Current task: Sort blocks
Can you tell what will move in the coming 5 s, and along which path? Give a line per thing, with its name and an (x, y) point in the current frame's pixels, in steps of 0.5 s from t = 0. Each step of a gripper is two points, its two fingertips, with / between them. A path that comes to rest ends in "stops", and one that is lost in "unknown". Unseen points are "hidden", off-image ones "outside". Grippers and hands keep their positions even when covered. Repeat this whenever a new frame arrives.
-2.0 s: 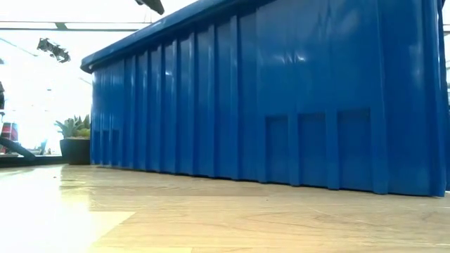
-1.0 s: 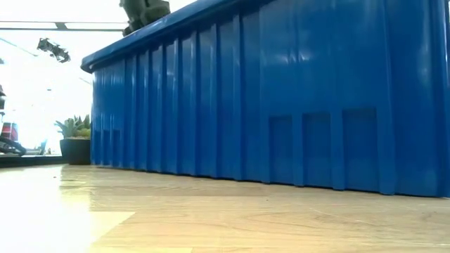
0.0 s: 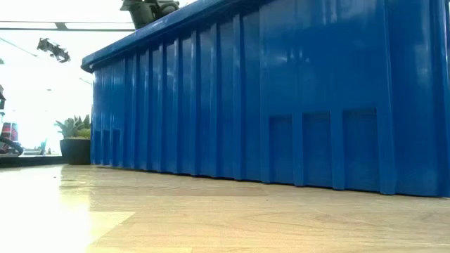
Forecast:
blue plastic bin: (269, 97) (270, 94) (271, 91) (252, 90) stops
left gripper: (169, 67)/(163, 65) (157, 64)/(152, 61) (146, 60)/(141, 58) (120, 46)/(114, 44) (129, 46)/(124, 44) (145, 19)/(131, 17) (152, 15)/(139, 15) (154, 16)/(141, 16) (157, 16)/(144, 16) (160, 16)/(147, 16) (162, 15)/(149, 15)

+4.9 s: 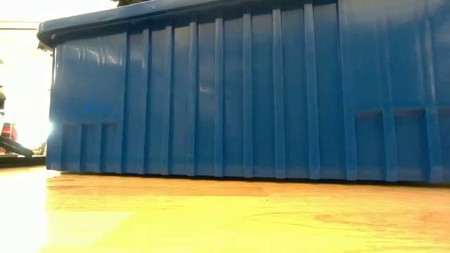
blue plastic bin: (253, 92) (253, 92) (253, 92) (253, 92) (253, 92) (253, 92) (253, 92) (253, 92) (245, 92) (226, 93) (212, 97)
left gripper: (162, 15)/(149, 15) (162, 15)/(149, 15) (162, 15)/(149, 15) (162, 15)/(149, 15) (162, 15)/(149, 15) (162, 15)/(149, 15) (162, 15)/(149, 15) (159, 14)/(149, 18) (155, 12)/(148, 20) (151, 11)/(147, 20) (150, 13)/(148, 22)
right gripper: outside outside outside outside outside outside outside outside outside (380, 60)/(399, 64) (429, 45)/(436, 44)

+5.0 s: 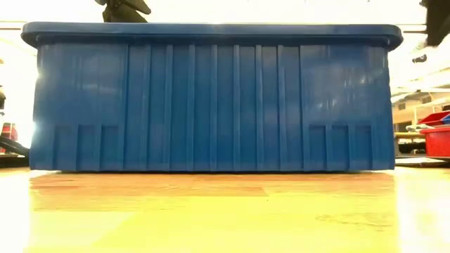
left gripper: (150, 13)/(148, 22) (163, 16)/(160, 23) (173, 41)/(167, 42) stops
right gripper: (429, 45)/(436, 44) outside (229, 67)/(246, 70) (229, 126)/(246, 130) (240, 139)/(255, 141) (246, 148)/(260, 149) (246, 143)/(257, 144) (243, 88)/(253, 90) outside outside outside

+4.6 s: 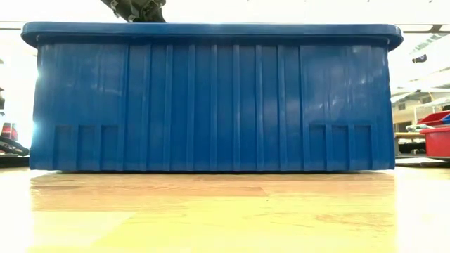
left gripper: (173, 44)/(167, 45) (173, 44)/(167, 45) (173, 44)/(167, 45) (173, 44)/(167, 46) (173, 48)/(167, 49) (176, 84)/(166, 84) (184, 111)/(172, 111) (190, 136)/(178, 136) (191, 139)/(181, 139) (190, 120)/(182, 120) (191, 40)/(188, 47)
right gripper: outside outside outside outside (253, 31)/(270, 32) (232, 74)/(247, 77) (230, 78)/(246, 82) (229, 81)/(245, 84) (228, 77)/(243, 81) (226, 67)/(240, 72) (209, 18)/(213, 24)

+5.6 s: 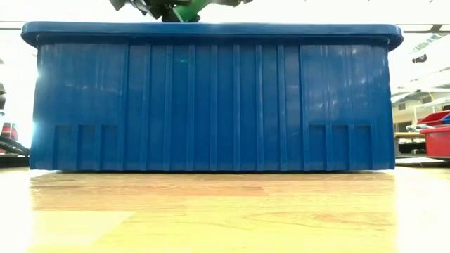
green block: (191, 8) (191, 7) (191, 6) hidden hidden (410, 62) (423, 77) hidden hidden hidden hidden
left gripper: (193, 4)/(197, 19) (194, 4)/(199, 19) (195, 3)/(202, 20) (187, 6)/(189, 20) (184, 16)/(183, 24) (184, 17)/(183, 24) (184, 17)/(182, 25) (184, 18)/(182, 25) (184, 18)/(182, 25) (184, 18)/(182, 25) (188, 28)/(179, 32)
right gripper: (191, 0)/(197, 2) (188, 1)/(194, 4) (184, 1)/(191, 6) outside outside (416, 60)/(408, 53) (425, 78)/(421, 70) outside outside outside (252, 34)/(273, 37)

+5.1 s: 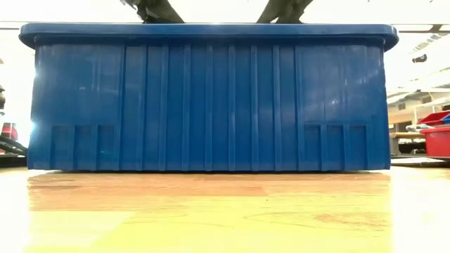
left gripper: (188, 30)/(179, 34) (185, 37)/(174, 40) (184, 38)/(173, 41) stops
right gripper: (252, 34)/(273, 37) (244, 107)/(262, 111) (248, 142)/(265, 143) (252, 120)/(266, 122) (255, 87)/(266, 89) outside outside outside outside outside outside

